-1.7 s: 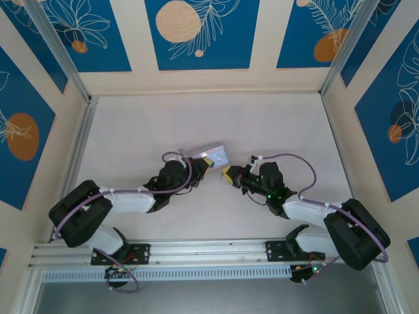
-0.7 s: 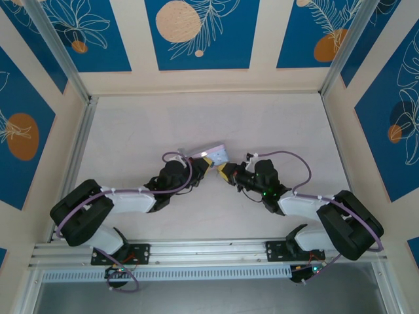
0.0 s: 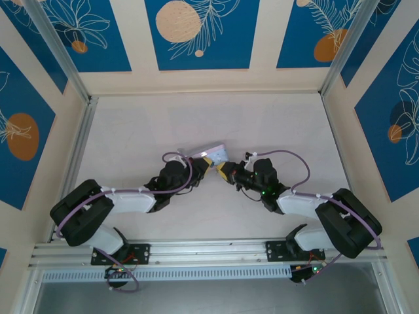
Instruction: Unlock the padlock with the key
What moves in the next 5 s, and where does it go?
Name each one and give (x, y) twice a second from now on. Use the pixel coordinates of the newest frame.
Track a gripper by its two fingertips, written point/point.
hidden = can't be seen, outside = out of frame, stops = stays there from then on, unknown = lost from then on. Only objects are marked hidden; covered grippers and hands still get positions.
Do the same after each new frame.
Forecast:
light blue tin box: (206, 159) (204, 158) (203, 157) (201, 156) (199, 156) (197, 154) stops
small blue padlock: (211, 164) (210, 163) (209, 162) (208, 162) (206, 160) (205, 158) stops
small silver keys: (219, 171) (218, 169) (216, 167) (215, 165) (214, 162) (213, 160) (212, 159) stops
robot's left gripper: (210, 163)/(210, 163) (209, 161)/(209, 161) (207, 161)/(207, 161) (206, 161)/(206, 161) (205, 159)/(205, 159) (204, 158)/(204, 158) stops
robot's right gripper: (218, 167)/(218, 167) (218, 164)/(218, 164) (215, 163)/(215, 163) (214, 162)/(214, 162) (212, 159)/(212, 159) (211, 157)/(211, 157) stops

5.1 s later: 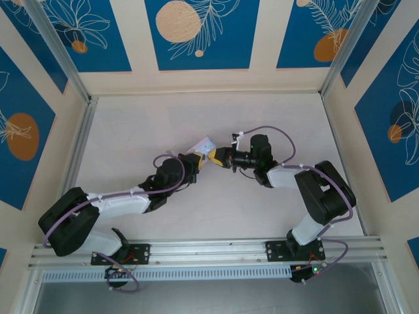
small blue padlock: (203, 157) (202, 155) (201, 154) (200, 152) (200, 152) (201, 158) (203, 167) (202, 171) stops
small silver keys: (210, 157) (209, 155) (208, 154) (207, 152) (207, 152) (207, 159) (208, 170) stops
robot's left gripper: (202, 157)/(202, 157) (202, 158)/(202, 157) (200, 153)/(200, 153) (199, 152)/(199, 152) (200, 153)/(200, 152) (200, 159)/(200, 159) (202, 168)/(202, 168) (201, 171)/(201, 171) stops
robot's right gripper: (209, 155)/(209, 155) (209, 156)/(209, 156) (206, 150)/(206, 150) (205, 150)/(205, 150) (204, 150)/(204, 150) (202, 152)/(204, 157) (214, 157)/(218, 165) (215, 168)/(218, 173) (209, 172)/(211, 176) (207, 171)/(208, 173) (206, 170)/(207, 170)

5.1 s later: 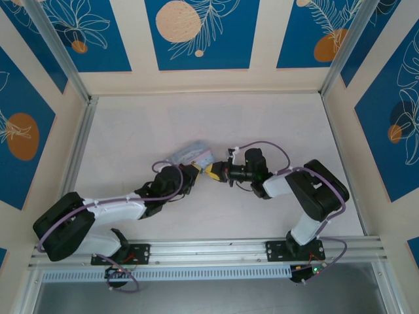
light blue tin box: (191, 160) (192, 159) (194, 162) (204, 161) (209, 160) (211, 160) stops
small blue padlock: (200, 170) (201, 170) (201, 176) (208, 174) (211, 172) (213, 171) stops
small silver keys: (206, 173) (207, 173) (206, 181) (212, 182) (215, 181) stops
robot's left gripper: (199, 170)/(199, 170) (200, 169)/(200, 169) (200, 179)/(200, 179) (208, 174)/(208, 174) (211, 175)/(211, 175) (213, 174)/(213, 173) stops
robot's right gripper: (206, 170)/(206, 170) (206, 168)/(207, 169) (215, 170)/(220, 178) (219, 181)/(231, 181) (220, 189)/(232, 183) (214, 184)/(223, 177) (214, 179)/(218, 176) (212, 180)/(220, 175) (215, 175)/(234, 166) (218, 177)/(229, 170) (218, 181)/(227, 175)

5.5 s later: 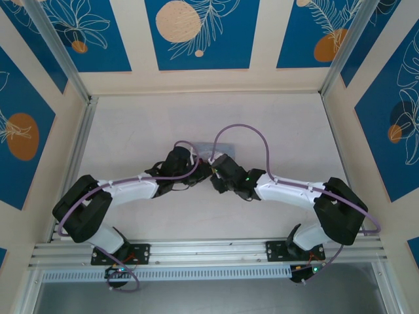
light blue tin box: (213, 160) (213, 160) (213, 160) (215, 162) (215, 161) (214, 157) (212, 153) stops
small blue padlock: (215, 169) (216, 168) (215, 169) (214, 178) (213, 182) (213, 178) (213, 174) stops
small silver keys: (218, 180) (220, 178) (219, 177) (217, 187) (216, 191) (214, 188) (213, 185) (212, 183) stops
robot's left gripper: (213, 171)/(213, 171) (215, 169)/(215, 169) (214, 170)/(214, 170) (210, 182)/(210, 182) (215, 183)/(215, 183) (197, 186)/(209, 179) (180, 181)/(198, 173) (180, 177)/(201, 170) stops
robot's right gripper: (216, 178)/(221, 174) (218, 177)/(219, 177) (215, 175)/(224, 171) (222, 181)/(232, 181) (221, 181)/(231, 183) (218, 184)/(229, 186) (217, 168)/(228, 171) (219, 171)/(228, 173) (214, 178)/(222, 178) (211, 174)/(218, 174) (214, 174)/(217, 174)

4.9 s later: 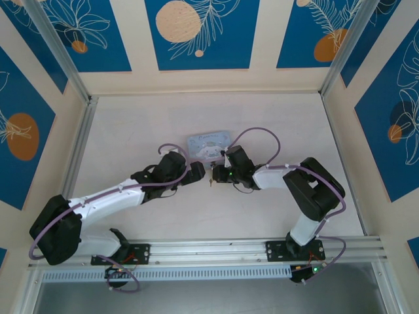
small blue padlock: (214, 171) (216, 173) (216, 173) (216, 174) (217, 174) (217, 174) (218, 175) (219, 175) (221, 174) (222, 172) (223, 170)
robot's left gripper: (180, 176)/(200, 169) (178, 168)/(200, 162) (167, 158)/(191, 155) (165, 146)/(189, 145) (172, 152)/(195, 152) (174, 154)/(197, 154) (175, 153)/(198, 153) (175, 156)/(198, 157) (176, 159)/(199, 160) stops
robot's right gripper: (214, 174)/(216, 174) (216, 173)/(225, 174) (220, 166)/(240, 167) (221, 173)/(234, 176) (217, 175)/(225, 176) (214, 174)/(220, 175) (216, 174)/(217, 174) (221, 177)/(221, 177) (222, 177)/(223, 177) (223, 174)/(223, 174) (224, 172)/(225, 172)

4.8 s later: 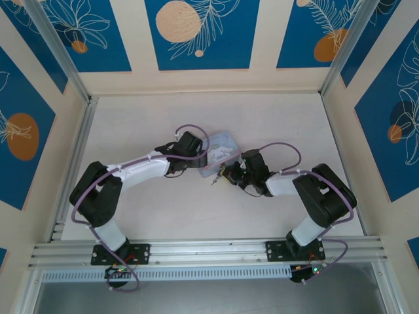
light blue tin box: (216, 154) (217, 154) (217, 154) (217, 154) (217, 154) (212, 152) (202, 147) stops
small blue padlock: (223, 171) (224, 169) (224, 169) (223, 169) (223, 169) (224, 170) (225, 172) (226, 178) stops
robot's left gripper: (179, 159)/(201, 158) (179, 159)/(202, 158) (179, 159)/(202, 158) (180, 158)/(202, 158) (179, 158)/(202, 157) (178, 156)/(200, 156) (170, 158)/(193, 158) (169, 157)/(192, 157) (141, 145)/(167, 142) (107, 152)/(133, 148) (114, 156)/(138, 154)
robot's right gripper: (223, 173)/(223, 173) (229, 169)/(229, 169) (233, 167)/(234, 167) (231, 167)/(235, 172) (223, 167)/(229, 171) (220, 167)/(221, 168) (213, 158)/(214, 159) (224, 167)/(226, 169) (253, 145)/(271, 155) (274, 147)/(297, 153) (268, 149)/(290, 150)

